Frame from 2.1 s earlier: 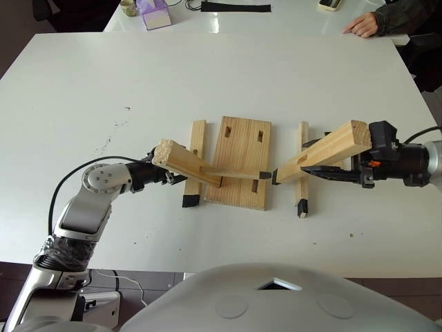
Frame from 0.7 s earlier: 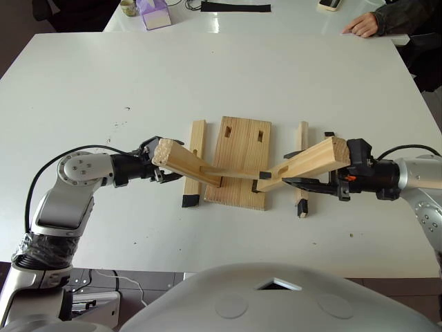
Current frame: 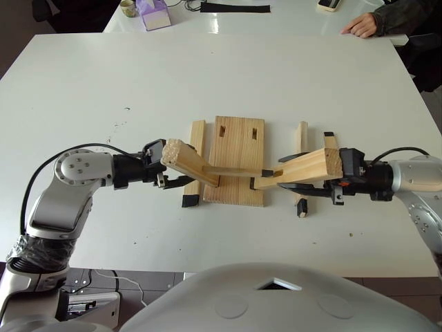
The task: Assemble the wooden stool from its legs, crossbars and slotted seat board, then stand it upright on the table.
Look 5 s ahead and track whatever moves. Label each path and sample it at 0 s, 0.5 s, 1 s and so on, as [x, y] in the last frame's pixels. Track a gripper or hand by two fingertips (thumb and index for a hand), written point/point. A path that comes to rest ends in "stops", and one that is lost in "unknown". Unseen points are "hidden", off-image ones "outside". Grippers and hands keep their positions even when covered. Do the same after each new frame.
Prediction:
slotted wooden seat board: [236, 160] [236, 161] [237, 161] [237, 158] [238, 155] [240, 152] [241, 149] [239, 153] [237, 156] stops
wooden stool leg: [190, 164] [186, 165] [190, 165] [190, 164] [192, 159] [195, 154] [198, 149] [195, 152] [192, 155] stops
wooden stool leg: [298, 169] [293, 161] [289, 166] [284, 162] [284, 157] [286, 152] [287, 147] [285, 151] [283, 156] stops
short wooden crossbar: [238, 172] [235, 172] [238, 172] [237, 168] [238, 164] [240, 159] [242, 155] [240, 158] [237, 162] stops
left gripper: [195, 148]/[196, 178] [195, 151]/[197, 182] [198, 151]/[201, 182] [199, 151]/[203, 181] [200, 150]/[205, 178] [202, 148]/[208, 174] [204, 146]/[211, 170] [191, 150]/[205, 178] [178, 153]/[199, 185] [153, 153]/[184, 175] [119, 111]/[168, 124]
right gripper: [278, 160]/[277, 184] [274, 154]/[272, 176] [269, 158]/[269, 182] [265, 156]/[266, 179] [266, 151]/[267, 173] [268, 147]/[268, 168] [269, 142]/[269, 163] [283, 147]/[277, 172] [296, 152]/[284, 181] [326, 141]/[308, 161] [347, 124]/[317, 129]

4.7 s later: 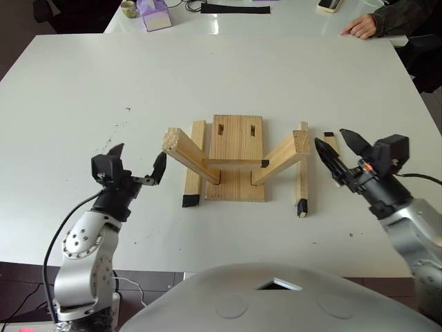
slotted wooden seat board: [236, 158] [236, 158] [240, 158] [248, 162] [260, 166] stops
wooden stool leg: [191, 156] [191, 156] [193, 152] [197, 149] [212, 145] [212, 145] [212, 145] [212, 145] [211, 146] [210, 147] [211, 141]
wooden stool leg: [281, 158] [281, 158] [282, 160] [285, 172] [298, 178] [298, 178] [297, 178] [296, 178] [295, 179] [295, 180] [287, 174]
short wooden crossbar: [235, 164] [235, 164] [237, 163] [240, 167] [253, 169] [253, 169] [253, 169] [253, 168] [252, 169] [252, 170] [249, 164]
wooden stool leg: [195, 163] [195, 163] [195, 163] [195, 163] [195, 163] [195, 163] [193, 154] [172, 145] [169, 152] [166, 159] [163, 165]
wooden stool leg: [303, 169] [303, 169] [303, 169] [303, 169] [315, 176] stops
left gripper: [124, 143]/[164, 151] [116, 90]/[170, 107] [137, 98]/[184, 115] [153, 106]/[195, 130] [141, 111]/[184, 131] [194, 143]/[221, 171] [173, 132]/[203, 154] [150, 125]/[182, 142] [173, 141]/[199, 163] [195, 157]/[216, 184] [208, 160]/[226, 192]
right gripper: [340, 129]/[315, 138] [352, 120]/[318, 124] [327, 109]/[295, 116] [315, 106]/[283, 113] [340, 104]/[311, 111] [296, 145]/[280, 161] [305, 135]/[289, 151] [305, 129]/[289, 147] [305, 121]/[291, 139] [305, 114]/[293, 132] [304, 108]/[293, 128]

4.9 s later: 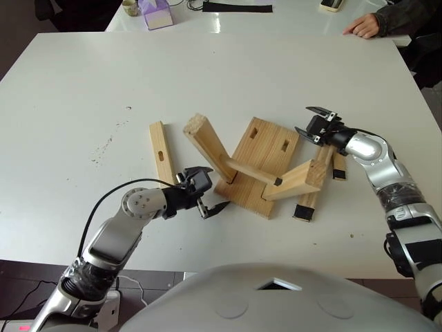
slotted wooden seat board: [258, 167] [254, 154] [251, 142] [250, 135] [249, 139] [240, 153] [237, 156] stops
wooden stool leg: [209, 147] [217, 114] [225, 81] [230, 61] [235, 63] [248, 73] [265, 81] stops
wooden stool leg: [295, 181] [258, 150] [221, 119] [199, 100] [198, 100] [189, 96] [199, 86] stops
short wooden crossbar: [251, 171] [239, 139] [227, 107] [220, 88] [221, 89] [221, 94] [233, 94] stops
wooden stool leg: [315, 176] [315, 176] [315, 176] [315, 176] [315, 176] [315, 176] [315, 176] [315, 176] [315, 176] [312, 174] [308, 167]
left gripper: [213, 169]/[230, 201] [185, 123]/[208, 153] [157, 77]/[186, 105] [162, 80]/[190, 107] [202, 135]/[220, 164] [186, 118]/[205, 148] [188, 119]/[207, 148] [214, 122]/[235, 156] [265, 133]/[279, 172] [290, 148]/[298, 186] [288, 147]/[296, 184]
right gripper: [305, 107]/[294, 127] [297, 112]/[288, 135] [289, 117]/[282, 143] [288, 111]/[282, 136] [292, 99]/[285, 120] [273, 125]/[272, 146] [276, 118]/[270, 142] [327, 129]/[312, 152] [338, 160]/[326, 181] [326, 168]/[316, 188] [316, 167]/[306, 187]

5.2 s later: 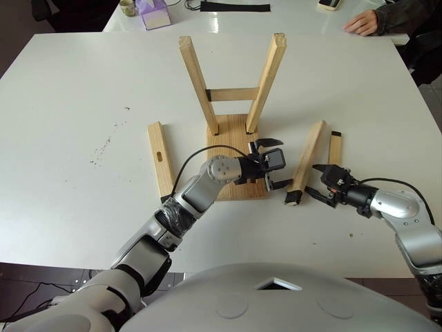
wooden stool leg: [306, 163] [294, 153] stops
short wooden crossbar: [335, 154] [335, 154] [335, 154] [335, 154] [338, 152] [344, 149] [318, 93] [282, 82] [253, 98] [251, 103] [248, 111]
left gripper: [284, 143]/[293, 181] [277, 129]/[287, 167] [217, 111]/[244, 143] [212, 107]/[242, 137] [210, 102]/[243, 130] [200, 94]/[234, 121] [218, 69]/[242, 92] [245, 58]/[263, 84] [264, 60]/[280, 93] [274, 77]/[281, 95] [269, 88]/[274, 106]
right gripper: [312, 166]/[303, 187] [317, 144]/[303, 163] [345, 159]/[324, 164] [353, 158]/[329, 158] [351, 155]/[330, 155] [354, 153]/[338, 153] [331, 98]/[321, 109] [298, 88]/[294, 105] [275, 100]/[269, 121] [272, 104]/[268, 127] [274, 110]/[271, 133]
human hand: [351, 21]/[343, 28] [351, 22]/[343, 28] [351, 23]/[343, 29] [351, 23]/[343, 29] [352, 23]/[344, 29] [353, 22]/[346, 28] [353, 23]/[347, 28] [350, 19]/[343, 22] outside [325, 20]/[317, 25] [326, 20]/[318, 25]

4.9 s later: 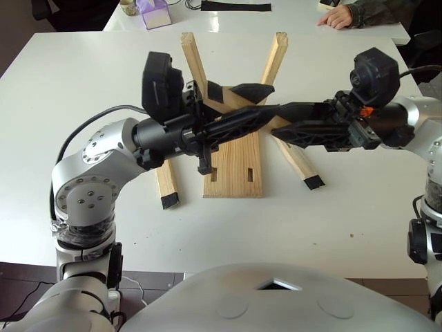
wooden stool leg: [162, 165] [162, 165] [162, 165] [162, 165] [162, 165] [162, 165] [163, 166] [162, 169] [167, 169] [178, 170] [181, 173]
short wooden crossbar: [252, 112] [233, 108] [141, 138] [140, 139] [139, 148] [140, 146] [141, 146] [144, 150] [149, 149] [162, 149] [168, 150]
left gripper: [274, 89]/[280, 107] [248, 86]/[253, 102] [154, 126]/[160, 138] [154, 129]/[157, 142] [153, 140]/[156, 151] [153, 137]/[156, 148] [154, 137]/[158, 149] [157, 142]/[160, 154] [163, 140]/[166, 151] [174, 138]/[178, 149] [180, 151]/[187, 163]
right gripper: [274, 109]/[270, 132] [274, 113]/[274, 136] [313, 116]/[303, 133] [309, 99]/[297, 114] [305, 104]/[293, 120] [299, 110]/[287, 127] [297, 116]/[284, 133] [294, 119]/[283, 137] [288, 122]/[278, 141] stops
human hand: [326, 20]/[318, 25] outside [329, 19]/[322, 23] [328, 18]/[320, 22] [328, 18]/[320, 22] [329, 18]/[320, 22] [329, 18]/[321, 22] [329, 18]/[321, 23] [331, 19]/[323, 24] [333, 12]/[327, 16] [329, 15]/[321, 19]

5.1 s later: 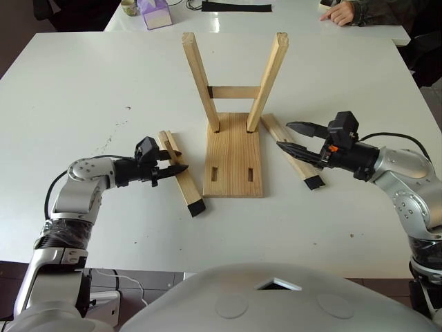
wooden stool leg: [182, 174] [182, 174] [182, 174] [182, 174] [182, 174] [182, 174] [182, 174] [182, 166] [183, 161] [181, 161] [178, 160]
short wooden crossbar: [169, 150] [167, 152] [164, 152] [164, 152] [165, 152] [165, 153] [166, 153] [173, 144] [177, 138] [174, 138] [169, 136]
left gripper: [182, 154]/[189, 166] [171, 136]/[184, 152] [158, 99]/[174, 115] [159, 78]/[173, 89] [175, 96]/[187, 108] [210, 136]/[221, 151] [213, 179]/[222, 195] [189, 189]/[196, 205] [170, 172]/[183, 189] [165, 164]/[183, 178] [164, 162]/[184, 173]
right gripper: [286, 124]/[276, 142] [287, 124]/[278, 142] [286, 124]/[277, 143] [285, 125]/[276, 144] [284, 128]/[275, 147] [290, 122]/[280, 142] [294, 123]/[284, 142] [296, 128]/[284, 145] [297, 131]/[285, 148] stops
human hand: [328, 15]/[320, 19] [329, 15]/[320, 19] [328, 15]/[320, 19] outside [336, 22]/[328, 27] [336, 22]/[328, 27] outside [337, 24]/[329, 28] [330, 19]/[321, 23] [328, 14]/[319, 16] [332, 12]/[325, 11]

